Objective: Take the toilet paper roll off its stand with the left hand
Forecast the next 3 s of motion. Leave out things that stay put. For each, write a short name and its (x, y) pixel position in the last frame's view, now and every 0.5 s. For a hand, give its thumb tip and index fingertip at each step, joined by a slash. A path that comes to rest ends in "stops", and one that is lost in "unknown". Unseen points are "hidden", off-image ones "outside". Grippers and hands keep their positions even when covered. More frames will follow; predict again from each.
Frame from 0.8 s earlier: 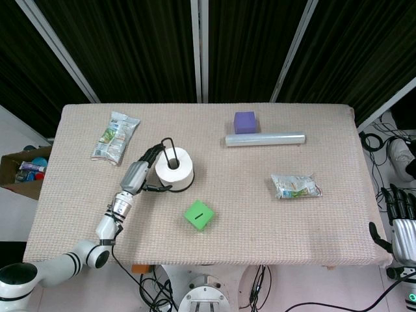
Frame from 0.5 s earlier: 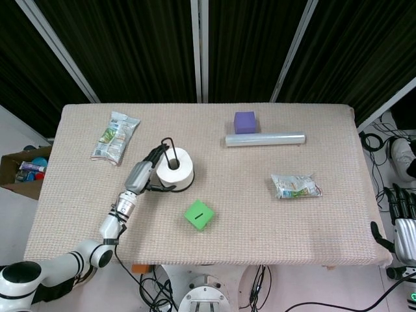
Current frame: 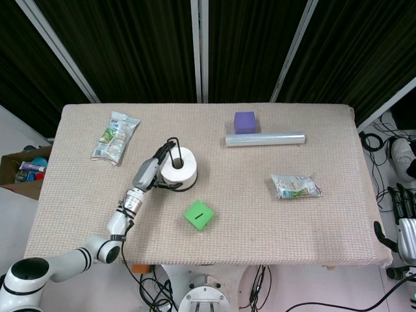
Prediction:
white toilet paper roll: (179, 168) (176, 160) (163, 142) (129, 130) (111, 155) (122, 181) (118, 181)
black wire stand: (179, 167) (180, 167) (183, 168) (187, 170) stops
left robot hand: (182, 184)/(175, 143) (180, 177)/(172, 137) (166, 163)/(154, 117) (133, 155)/(115, 103) (117, 175)/(100, 131) (125, 198)/(112, 156) (114, 203)/(100, 158)

